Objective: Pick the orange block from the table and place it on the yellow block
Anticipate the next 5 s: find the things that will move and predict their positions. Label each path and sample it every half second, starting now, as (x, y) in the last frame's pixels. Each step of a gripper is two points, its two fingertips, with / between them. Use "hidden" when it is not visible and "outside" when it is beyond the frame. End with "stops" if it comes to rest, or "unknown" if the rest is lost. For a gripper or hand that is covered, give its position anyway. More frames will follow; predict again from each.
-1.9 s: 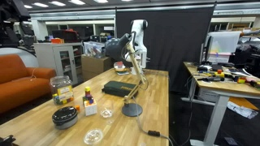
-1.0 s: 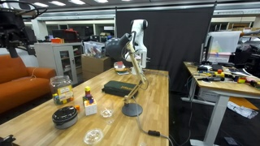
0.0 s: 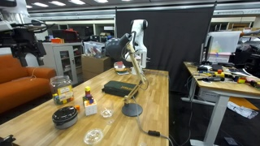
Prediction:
gripper: (42, 65)/(27, 66) (52, 75)/(37, 76) (53, 75)/(38, 75) (61, 77)/(47, 79) (72, 86)/(58, 88) (72, 86)/(59, 88) (74, 94)/(61, 96) (78, 98)/(65, 100) (81, 99)/(68, 101) (83, 101)/(70, 102) (82, 103)/(69, 104)

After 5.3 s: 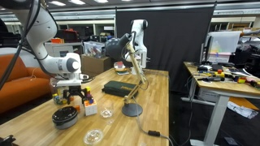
orange block: (77, 108) (77, 108) (77, 108) (77, 108) (76, 105) (71, 97) (70, 91) (71, 86) (73, 85) (75, 84) (78, 83)
gripper: (83, 103)/(70, 104) (83, 105)/(71, 106) (83, 106)/(72, 106) (81, 107)/(76, 107) (80, 105)/(76, 106) (74, 97)/(70, 98) (74, 87)/(71, 88) (76, 85)/(73, 85) (76, 85)/(73, 85) (81, 82)/(78, 82) (83, 82)/(81, 82)

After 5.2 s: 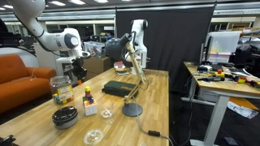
orange block: (80, 82) (81, 83) (83, 84) (84, 84) (84, 84) (84, 82) (85, 82) (86, 83) stops
gripper: (83, 82)/(81, 82) (85, 84)/(82, 84) (86, 83)/(84, 83) (87, 84)/(85, 83) (87, 84)/(85, 83) (87, 83)/(84, 83) (90, 83)/(87, 82) stops

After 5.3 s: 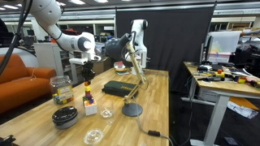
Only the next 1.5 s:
gripper: (90, 85)/(87, 84) (90, 86)/(87, 85) (91, 86)/(86, 85) (91, 80)/(84, 78)

